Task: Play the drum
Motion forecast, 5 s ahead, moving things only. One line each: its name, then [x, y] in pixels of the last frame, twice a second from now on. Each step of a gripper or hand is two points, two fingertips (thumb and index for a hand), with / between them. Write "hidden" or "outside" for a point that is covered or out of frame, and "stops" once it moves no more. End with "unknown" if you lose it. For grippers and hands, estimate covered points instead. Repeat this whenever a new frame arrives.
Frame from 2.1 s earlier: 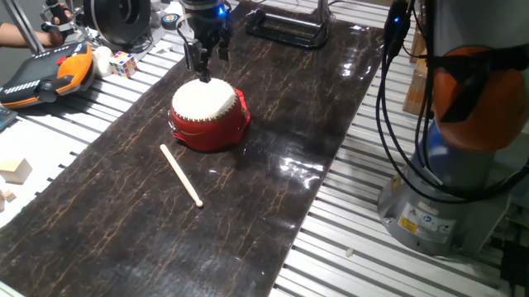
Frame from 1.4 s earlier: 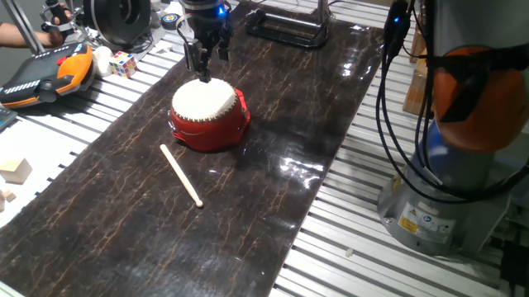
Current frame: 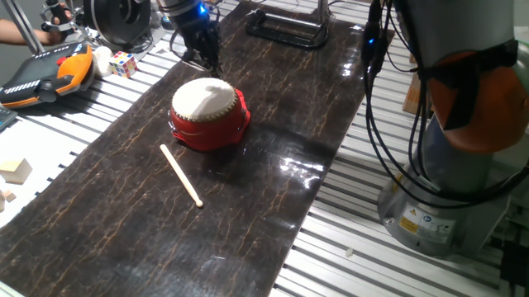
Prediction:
human hand: [62, 27]/[66, 11] [61, 25]/[66, 9] [55, 12]/[61, 2] outside outside outside [35, 5]/[39, 1] [36, 8]/[40, 2] [35, 9]/[39, 2] [33, 6]/[38, 1] [31, 4]/[36, 1]
gripper: [218, 73]/[218, 73] [218, 73]/[218, 73] [217, 73]/[217, 73] [217, 73]/[217, 73] [217, 74]/[217, 74] [197, 84]/[197, 84] [180, 104]/[185, 101] [167, 122]/[177, 117] [162, 134]/[173, 128] stops

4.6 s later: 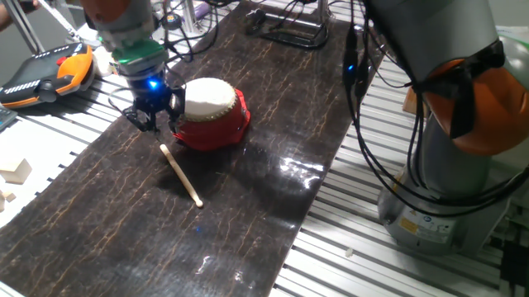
human hand: [33, 6]/[37, 1] [31, 4]/[35, 1] [30, 5]/[35, 1] [33, 8]/[37, 2] [34, 10]/[39, 2] [36, 11]/[40, 3] [38, 12]/[42, 3] stops
gripper: [161, 136]/[173, 130] [160, 136]/[172, 131] [155, 144]/[167, 139] [151, 150]/[165, 143] [150, 152]/[164, 145] [152, 154]/[166, 147] [157, 157]/[170, 150] [159, 157]/[172, 150] [159, 158]/[171, 152] stops

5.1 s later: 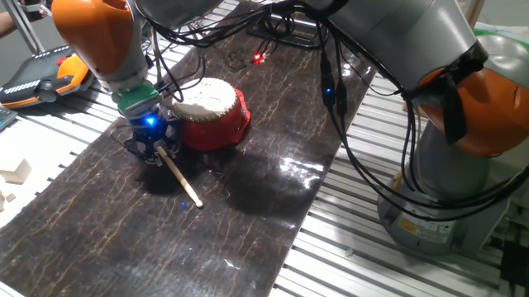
wooden drumstick: [180, 177] [179, 177] [178, 177] [177, 178] [176, 179] [175, 172] [174, 160] [184, 139] [191, 134] [191, 134] [185, 135]
human hand: [41, 14]/[45, 4] [40, 15]/[45, 4] [39, 15]/[44, 4] [38, 15]/[43, 4] [38, 15]/[42, 4] [35, 11]/[40, 3] [31, 5]/[36, 1] outside outside outside [32, 5]/[36, 1]
gripper: [158, 161]/[169, 155] [157, 162]/[167, 157] [156, 162]/[166, 157] [156, 163]/[165, 158] [157, 162]/[163, 160] [156, 160]/[161, 157] [154, 144]/[159, 141] [162, 121]/[167, 118] [168, 115]/[172, 112] stops

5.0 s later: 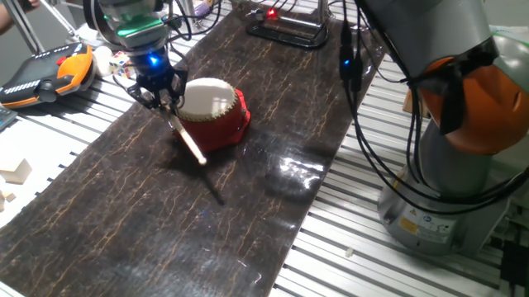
wooden drumstick: [185, 135] [178, 138] [177, 128] [180, 111] [184, 93] [190, 85] [197, 78] [200, 75] [198, 77] [200, 76] [204, 71]
gripper: [168, 115]/[173, 113] [167, 114]/[173, 113] [167, 114]/[173, 113] [169, 89]/[174, 88] [178, 69]/[183, 69] [188, 57]/[193, 57] [197, 54]/[202, 54] [194, 54]/[199, 54] [194, 54]/[199, 53] [195, 52]/[200, 51] [201, 42]/[206, 42]

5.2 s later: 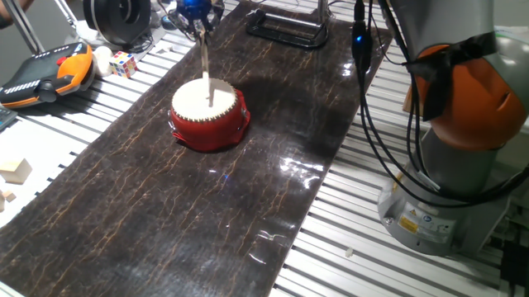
wooden drumstick: [206, 68] [203, 68] [206, 67] [205, 67] [205, 67] [207, 67] [208, 66] [206, 66] [209, 66] [220, 62] [233, 58]
gripper: [201, 42]/[206, 42] [199, 44]/[204, 43] [200, 42]/[205, 42] [199, 43]/[204, 43] [201, 41]/[206, 41] [200, 43]/[205, 42] [201, 42]/[206, 41] [200, 43]/[205, 42] [201, 42]/[206, 41] [206, 40]/[211, 38] [215, 40]/[219, 38]

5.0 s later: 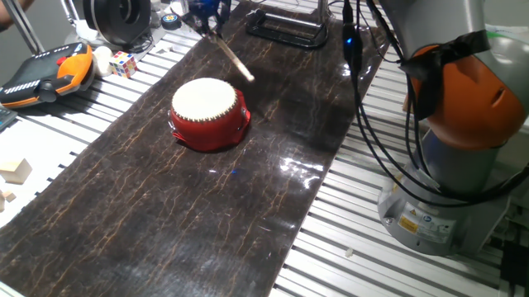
wooden drumstick: [233, 58] [240, 59] [242, 63] [243, 69] [243, 76] [243, 84] [244, 89] [245, 91] [247, 91] [252, 88] [255, 82]
human hand: outside outside outside [45, 4]/[51, 1] [46, 6]/[52, 1] [48, 10]/[54, 2] [50, 12]/[56, 2] [51, 13]/[57, 2] [51, 14]/[58, 3] [51, 14]/[57, 3] [47, 7]/[53, 1]
gripper: [215, 40]/[219, 38] [218, 44]/[222, 41] [218, 50]/[221, 47] [217, 56]/[220, 53] [216, 65]/[219, 63] [217, 72]/[220, 70] [217, 77]/[220, 75] [218, 80]/[221, 78] [219, 82]/[223, 79] [219, 85]/[225, 80] [217, 75]/[220, 72]

